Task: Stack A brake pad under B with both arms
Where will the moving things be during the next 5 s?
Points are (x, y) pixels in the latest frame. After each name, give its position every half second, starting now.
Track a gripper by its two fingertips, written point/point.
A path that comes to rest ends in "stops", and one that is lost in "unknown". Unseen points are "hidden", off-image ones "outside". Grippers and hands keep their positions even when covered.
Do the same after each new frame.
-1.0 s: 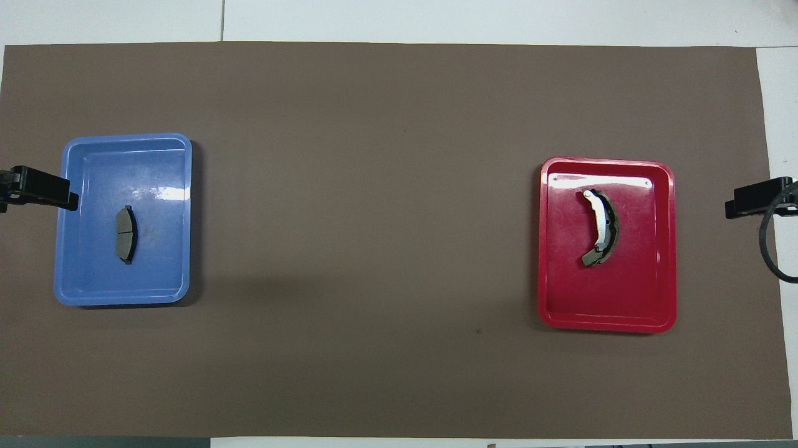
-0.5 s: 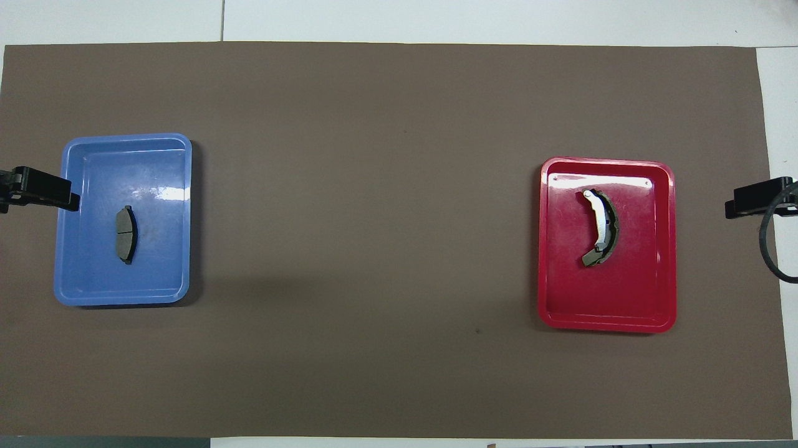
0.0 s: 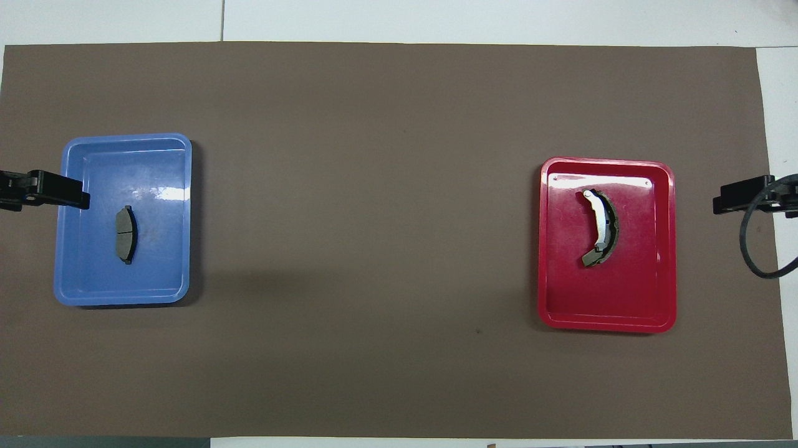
flat dark grey brake pad: (125, 234) (125, 234) (125, 234) (125, 234) (123, 233) (126, 218) (220, 215) (302, 229) (337, 238) stops
curved brake shoe with silver rib: (601, 228) (601, 228) (601, 228) (601, 228) (601, 228) (602, 223) (613, 203) (616, 198) (616, 198) (608, 194) hidden
robot's left gripper: (80, 199)/(16, 202) (111, 212)/(57, 214) (131, 214)/(85, 216) (136, 227)/(95, 231) (130, 229)/(111, 231) (125, 213)/(105, 214) (226, 206)/(206, 207) (326, 224)/(307, 224) (348, 230)/(328, 230) (339, 208)/(296, 211) (241, 183)/(193, 187)
robot's right gripper: (788, 208)/(720, 204) (665, 204)/(613, 206) (630, 211)/(586, 213) (624, 220)/(590, 222) (620, 224)/(592, 226) (616, 224)/(596, 225) (631, 200)/(610, 201) (633, 196)/(612, 197) (633, 196)/(611, 197) (625, 192)/(604, 194) (498, 194)/(475, 193)

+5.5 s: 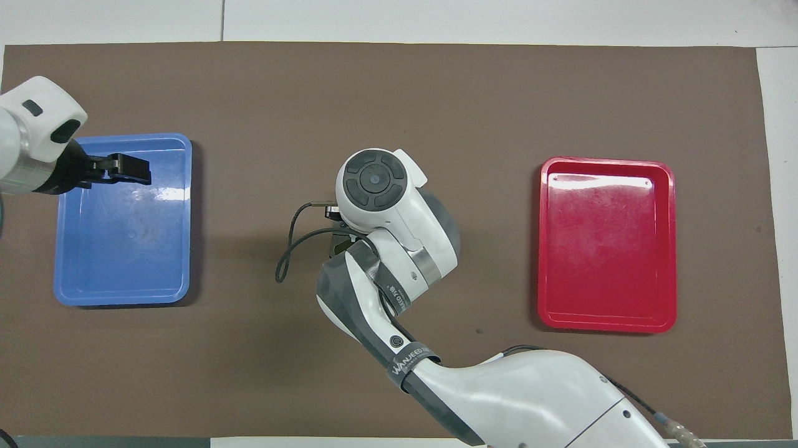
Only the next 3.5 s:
robot's left gripper: (142, 174)/(86, 179) (90, 179)/(27, 186) (77, 186)/(14, 194) (84, 191)/(22, 197) (82, 198)/(19, 204) stops
robot's right gripper: (380, 217)/(359, 215) (369, 223)/(349, 222) (366, 235)/(347, 234) (372, 233)/(336, 232) (465, 177)/(411, 171) (682, 169)/(616, 166) outside/(740, 202) outside/(730, 213)

